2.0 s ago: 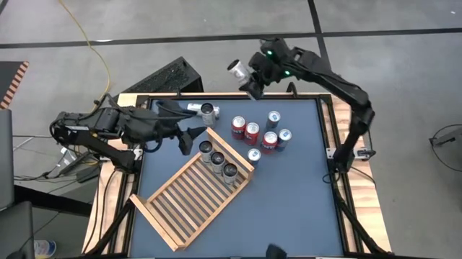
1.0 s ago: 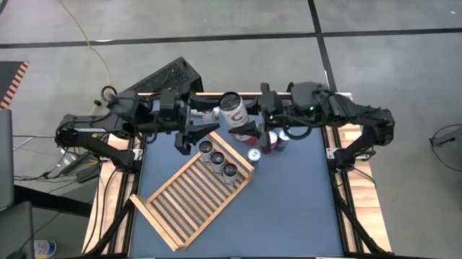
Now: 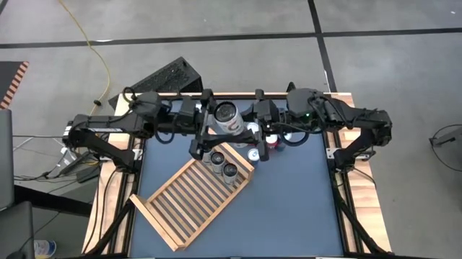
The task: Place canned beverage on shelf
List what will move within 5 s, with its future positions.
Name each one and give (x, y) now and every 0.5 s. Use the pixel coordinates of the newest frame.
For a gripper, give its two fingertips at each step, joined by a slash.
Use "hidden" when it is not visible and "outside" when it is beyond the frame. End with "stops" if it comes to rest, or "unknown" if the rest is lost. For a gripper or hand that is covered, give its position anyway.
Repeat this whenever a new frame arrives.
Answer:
silver can with dark top: (230, 120) (227, 126) (225, 124) (222, 123) (228, 140) (231, 142) (231, 143) (230, 143) (229, 143) (227, 145) (224, 147)
robot's left gripper: (237, 115)/(233, 136) (239, 114)/(235, 135) (239, 117)/(236, 134) (234, 113)/(231, 130) (238, 132)/(238, 147) (241, 135)/(240, 150) (240, 136)/(240, 151) (239, 137)/(239, 152) (237, 137)/(238, 152) (236, 139)/(236, 154) (230, 141)/(230, 155)
robot's right gripper: (228, 132)/(228, 120) (226, 138)/(226, 126) (224, 140)/(224, 127) (236, 138)/(238, 115) (248, 132)/(251, 109) (242, 145)/(241, 122) (233, 149)/(231, 126) (230, 149)/(227, 131) (233, 147)/(231, 130) (237, 146)/(234, 126) (234, 154)/(230, 135)

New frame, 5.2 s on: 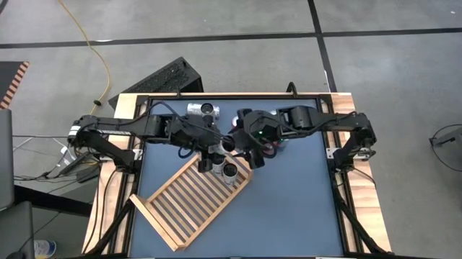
silver can with dark top: (222, 147) (223, 148) (224, 149) (224, 150) (224, 150) (221, 150) (210, 151) (203, 157) (196, 163) (199, 168) (207, 177)
robot's left gripper: (225, 141)/(226, 155) (229, 144)/(229, 158) (230, 143)/(231, 157) (229, 143)/(230, 157) (229, 143)/(230, 157) (228, 143)/(228, 159) (199, 131)/(201, 149) (189, 122)/(193, 140) stops
robot's right gripper: (233, 154)/(229, 134) (231, 154)/(227, 134) (231, 155)/(227, 137) (228, 158)/(224, 141) (228, 153)/(225, 143) (227, 153)/(225, 142) (212, 153)/(210, 142) (196, 163)/(192, 153) (200, 163)/(195, 155) (205, 170)/(199, 163) (209, 175)/(202, 169)

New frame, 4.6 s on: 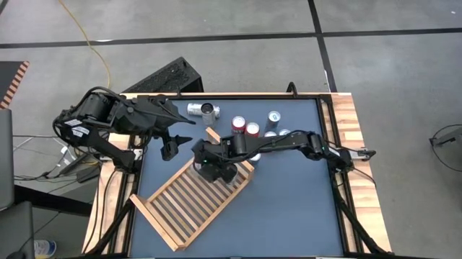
silver can with dark top: (201, 168) (209, 179) (214, 192) (215, 192) (217, 191) (219, 189) stops
robot's left gripper: (188, 121)/(192, 138) (188, 121)/(192, 138) (188, 121)/(192, 139) (187, 122)/(191, 140) (188, 123)/(192, 141) (188, 123)/(192, 141) (188, 123)/(192, 141) (188, 129)/(192, 147) (219, 160)/(221, 177) (218, 169)/(223, 185) (217, 170)/(222, 185)
robot's right gripper: (207, 170)/(201, 163) (210, 177)/(203, 171) (221, 188)/(212, 182) (226, 193)/(218, 188) (228, 192)/(219, 185) (227, 193)/(217, 184) (225, 189)/(215, 179) (233, 165)/(226, 150) (267, 135)/(263, 117) (288, 126)/(285, 108) (288, 127)/(286, 109)

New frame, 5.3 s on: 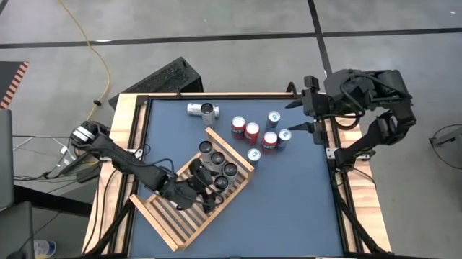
silver can with dark top: (222, 186) (222, 186) (221, 185) (221, 185) (222, 186) (222, 187) (222, 187) (218, 186) (207, 180) (200, 180) (196, 174)
robot's left gripper: (221, 174)/(226, 189) (222, 175)/(228, 190) (220, 174)/(226, 190) (221, 174)/(226, 189) (222, 175)/(227, 191) (221, 174)/(227, 189) (223, 177)/(228, 191) (219, 176)/(224, 189) (205, 170)/(212, 181) (199, 171)/(206, 182) (193, 163)/(198, 174)

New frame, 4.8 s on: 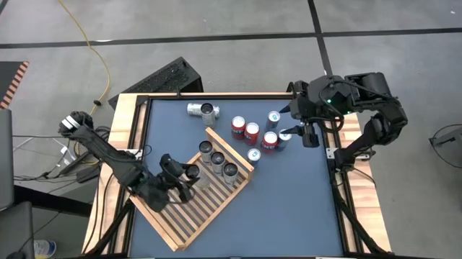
silver can with dark top: (197, 177) (195, 170) (193, 164) stops
robot's left gripper: (194, 166)/(201, 178) (195, 158)/(200, 169) (192, 152)/(197, 164) (194, 153)/(200, 165) (195, 154)/(202, 167) (194, 154)/(201, 168) (187, 153)/(194, 165) (180, 150)/(187, 163) (173, 157)/(178, 169) stops
robot's right gripper: (281, 131)/(280, 114) (281, 131)/(279, 114) (280, 129)/(279, 113) (280, 126)/(279, 109) (280, 126)/(279, 109) (280, 126)/(279, 109) (279, 126)/(278, 110) (236, 147)/(230, 132) (200, 167)/(193, 154) (190, 171)/(184, 159) (189, 167)/(183, 154)

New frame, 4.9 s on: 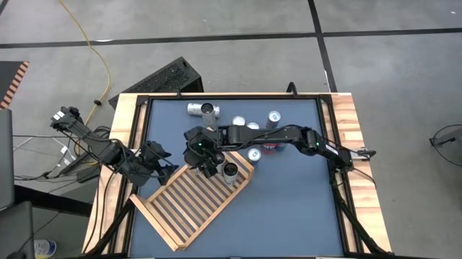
robot's left gripper: (173, 155)/(179, 166) (172, 155)/(179, 165) (172, 155)/(179, 165) (172, 153)/(180, 163) (174, 153)/(182, 162) (177, 157)/(185, 167) (182, 161)/(189, 170) (183, 160)/(192, 168) (182, 159)/(190, 167) (179, 165)/(187, 172) (178, 160)/(185, 166)
robot's right gripper: (189, 167)/(183, 155) (192, 165)/(186, 152) (194, 167)/(188, 156) (197, 164)/(192, 153) (194, 167)/(189, 155) (191, 157)/(187, 143) (200, 132)/(198, 116) (204, 136)/(200, 120) (205, 136)/(202, 121) (209, 123)/(208, 108) (206, 107)/(208, 96)

